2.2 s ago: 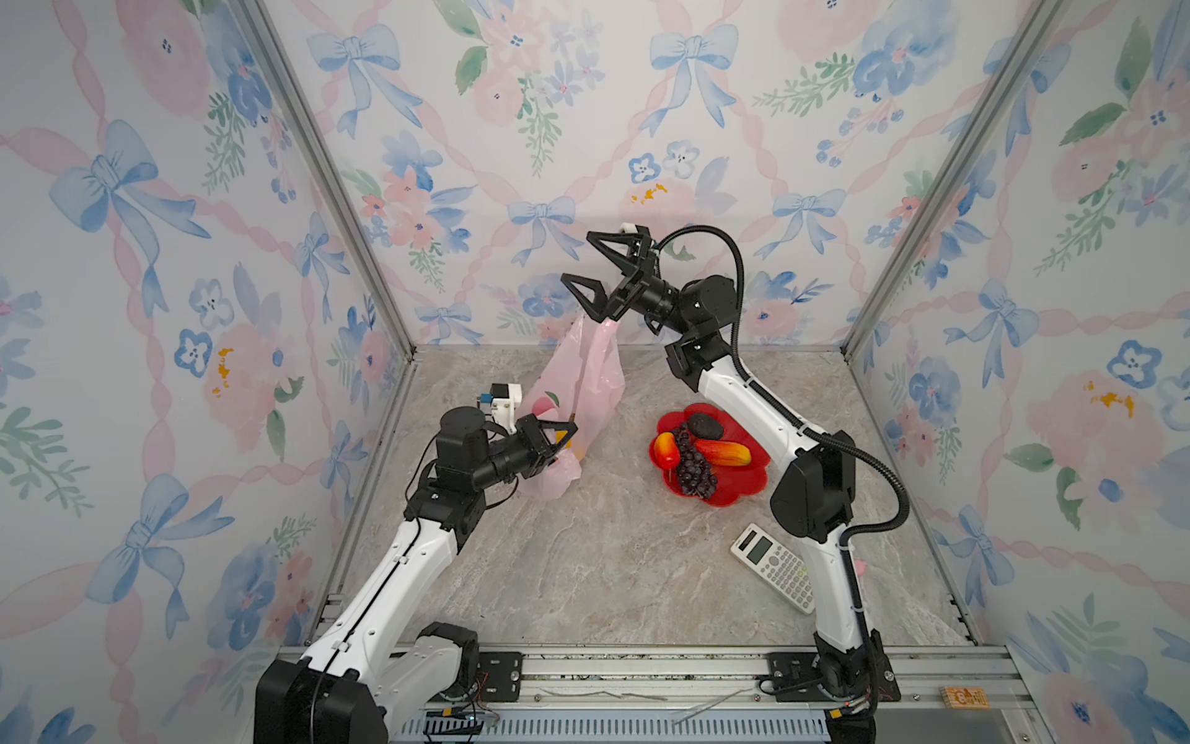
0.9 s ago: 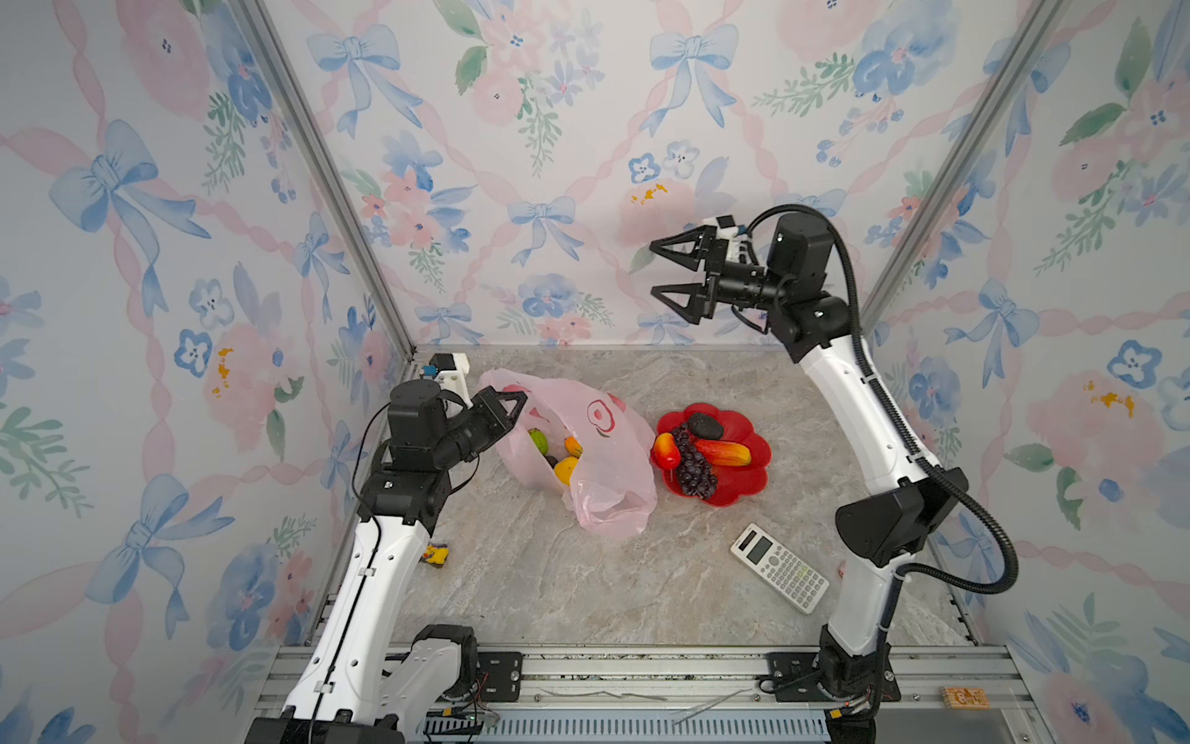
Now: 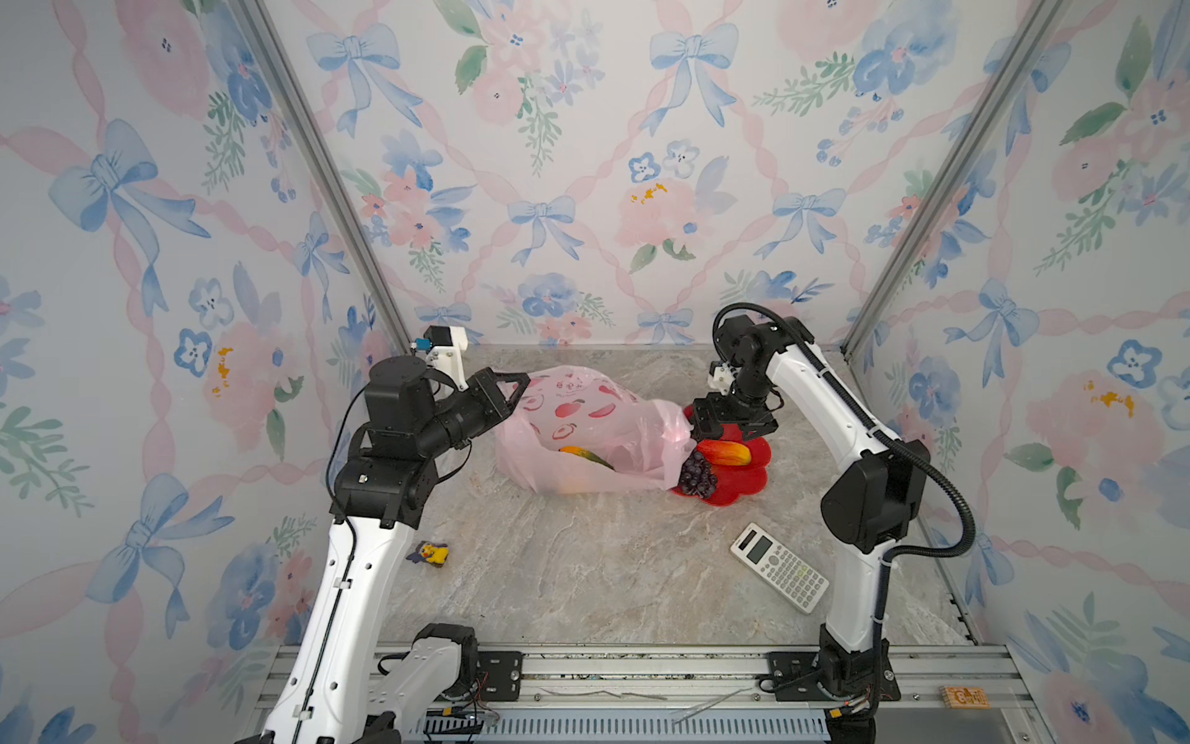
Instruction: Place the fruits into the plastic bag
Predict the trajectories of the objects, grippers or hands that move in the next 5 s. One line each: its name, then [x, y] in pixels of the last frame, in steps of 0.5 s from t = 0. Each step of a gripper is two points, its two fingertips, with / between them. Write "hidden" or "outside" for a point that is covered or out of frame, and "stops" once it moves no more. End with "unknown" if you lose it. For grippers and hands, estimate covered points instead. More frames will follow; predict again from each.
pink plastic bag: [589, 433] [563, 461] stops
small red-yellow mango: [666, 450] [671, 452] [671, 452] [671, 452] [671, 452] [676, 450] [729, 404] [698, 347] [623, 387] [590, 445] [588, 462]
green fruit: [591, 459] [576, 484] stops
robot's right gripper: [699, 440]/[744, 439] [677, 447]/[714, 449] [660, 453]/[687, 455] [657, 455]/[682, 457] [655, 455]/[677, 456] [660, 452]/[677, 454] [718, 404]/[735, 412] [715, 331]/[727, 334] [593, 395]/[606, 385] [586, 472]/[600, 458] [572, 486]/[585, 475]

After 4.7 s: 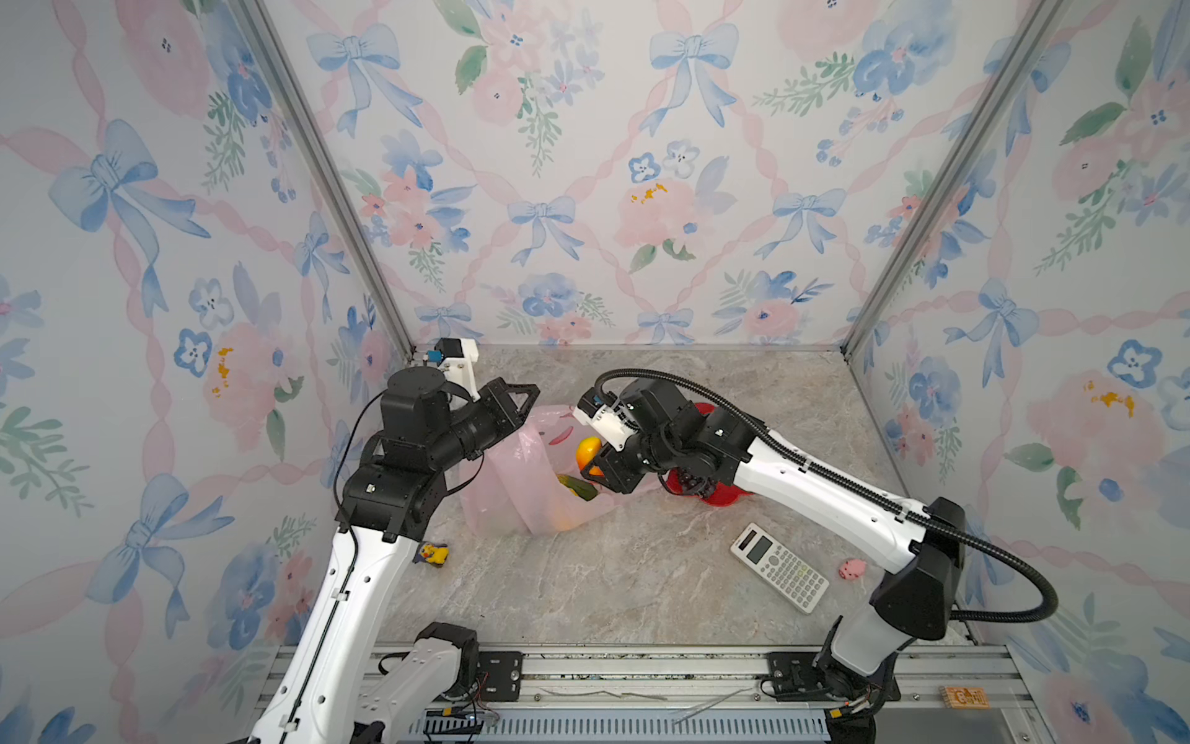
robot's right gripper: [583, 474]/[597, 459] [579, 479]/[593, 471] [590, 477]/[612, 469] [585, 462]/[607, 455] [574, 424]/[593, 419] [603, 357]/[618, 359] [710, 332]/[724, 350] [774, 400]/[800, 441] [759, 433]/[779, 476] [745, 444]/[758, 482] [732, 443]/[742, 474]

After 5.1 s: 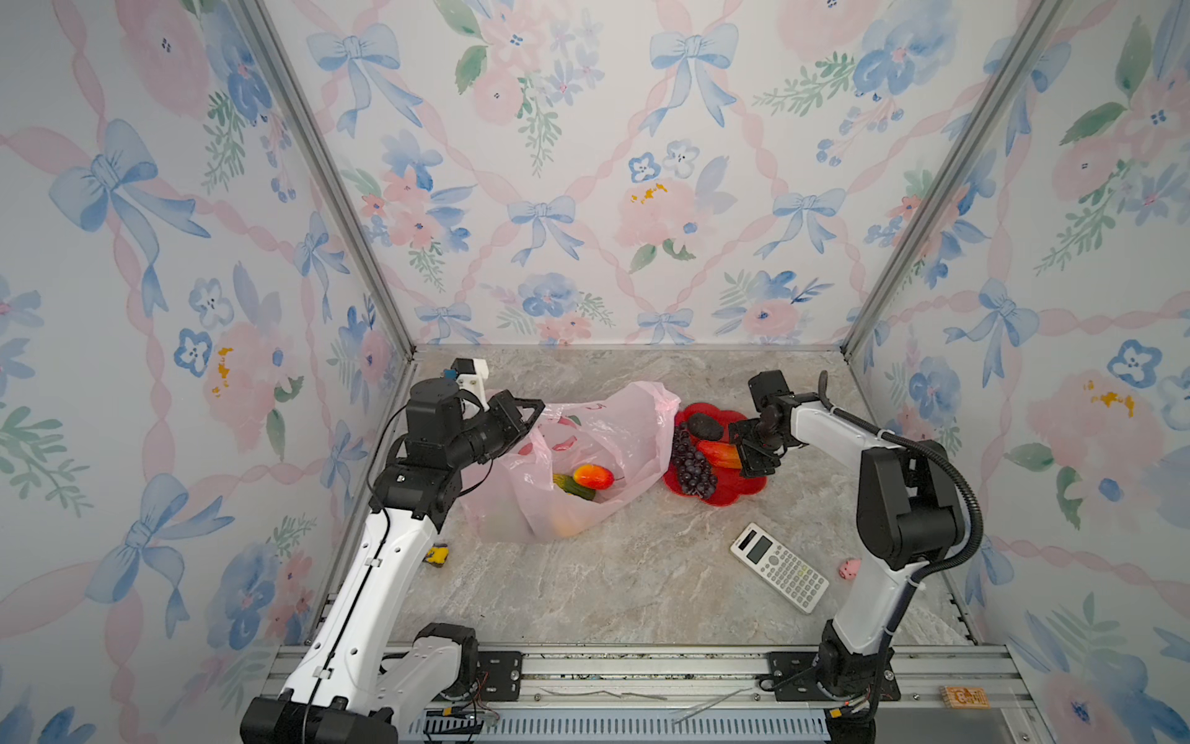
long red-orange fruit: [725, 454] [725, 454] [727, 450] [730, 427] [742, 393] [760, 329] [676, 329] [609, 409] [580, 452] [567, 471] [571, 477]
robot's right gripper: [731, 444]/[741, 475] [727, 446]/[733, 466] [732, 443]/[736, 459] [735, 420]/[738, 436] [743, 384]/[747, 400] [770, 308]/[777, 319] [663, 327]/[674, 317] [589, 426]/[597, 406] [576, 460]/[581, 443] [557, 486]/[563, 472] [573, 486]/[583, 475]

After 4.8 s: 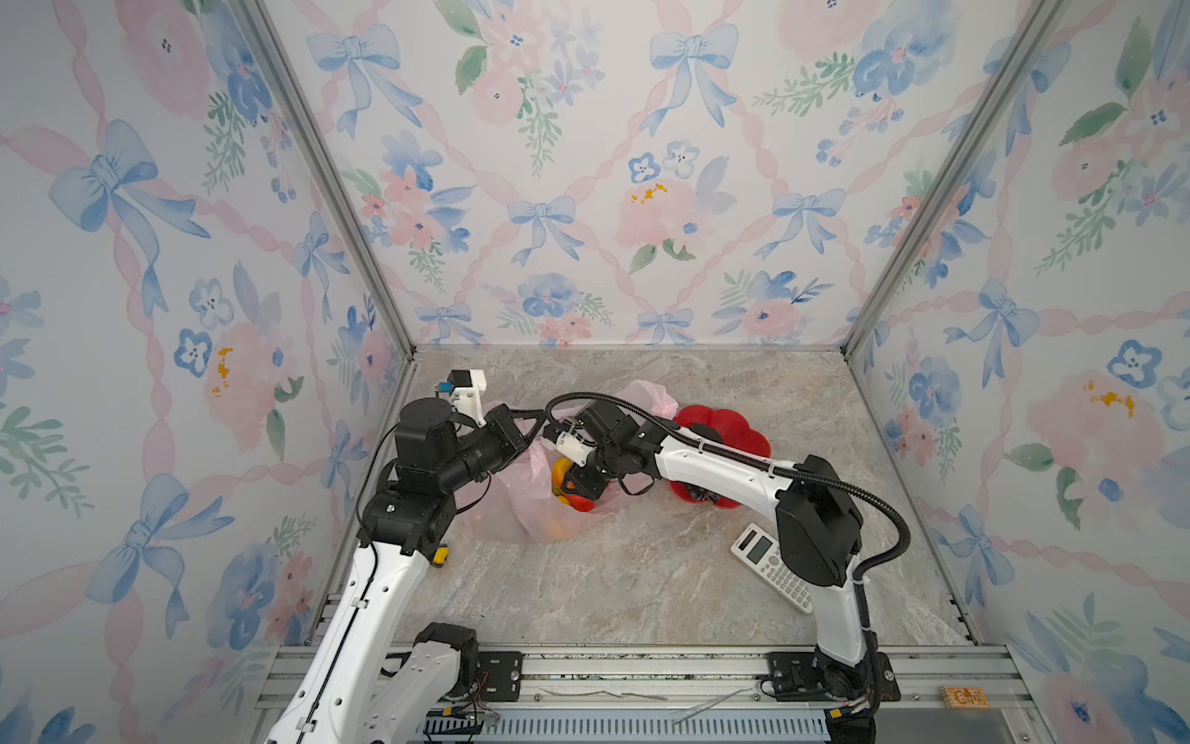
small red-yellow mango: [578, 497] [588, 484] hidden hidden [595, 476] stops
robot's left gripper: [544, 415]/[545, 414] [544, 416]/[545, 416] [543, 416]/[544, 415] [539, 414]/[540, 414] [533, 415]/[534, 414] [531, 418]/[531, 418] [530, 419]/[531, 418] [528, 423]/[529, 422] [525, 425]/[526, 424] stops
robot's right gripper: [563, 488]/[572, 476] [581, 486]/[592, 474] [573, 491]/[598, 467] [563, 464]/[594, 435] [582, 412]/[617, 377] [706, 320]/[736, 341] [745, 373]/[767, 416] [731, 421]/[752, 464] [710, 433]/[735, 471] [700, 425]/[725, 461] [694, 426]/[721, 460]

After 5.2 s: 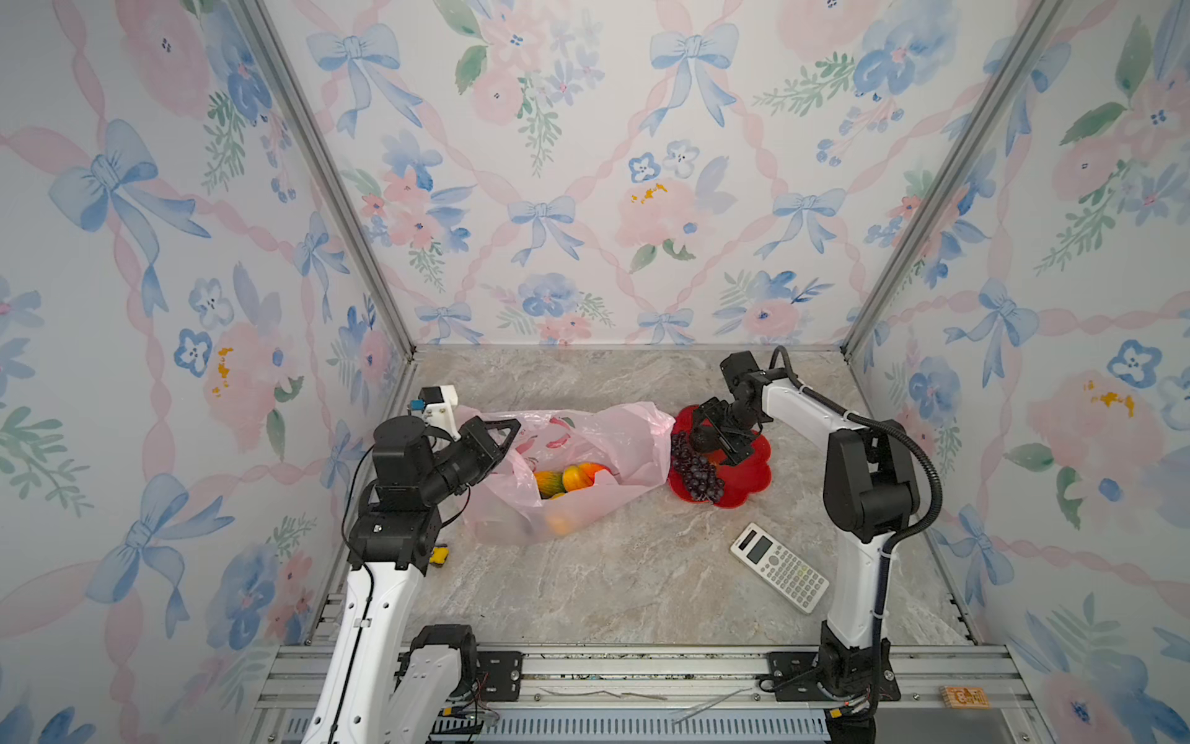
dark avocado: [707, 439] [709, 440] [711, 441] [713, 442] [716, 431] [718, 411] [725, 381] [711, 331] [644, 324] [584, 394] [577, 437]
robot's right gripper: [694, 429]/[720, 462] [694, 432]/[721, 466] [699, 441]/[718, 465] [702, 440]/[715, 458] [702, 438]/[715, 456] [705, 409]/[717, 428] [714, 378]/[727, 392] [701, 321]/[714, 332] [627, 324]/[640, 321] [570, 427]/[583, 407] [571, 465]/[582, 443]

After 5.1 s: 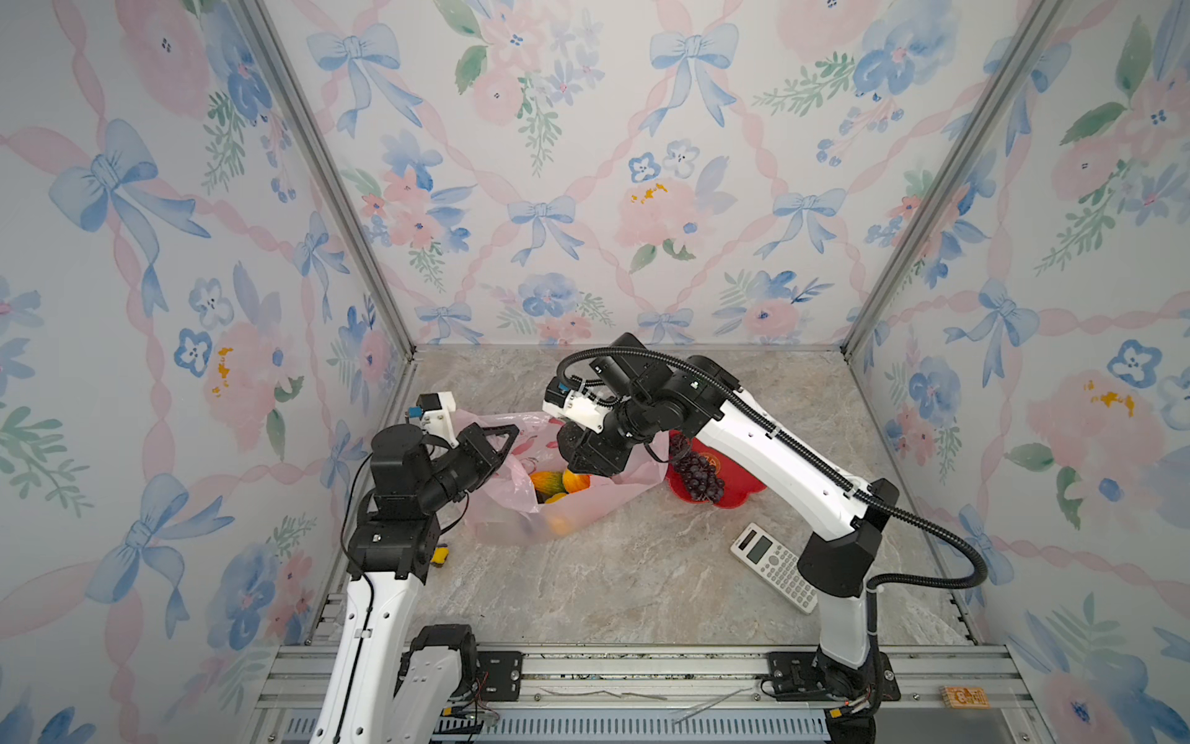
dark avocado: [576, 443] [575, 459] [565, 471] [554, 479] [541, 489] stops
robot's right gripper: [571, 469]/[582, 446] [571, 482]/[583, 460] [561, 489]/[575, 470] [547, 492]/[566, 481] [548, 486]/[568, 483] [541, 475]/[565, 472] [531, 446]/[560, 438] [540, 413]/[568, 402] [627, 364]/[661, 351] [719, 377]/[757, 378] [712, 436]/[756, 438]

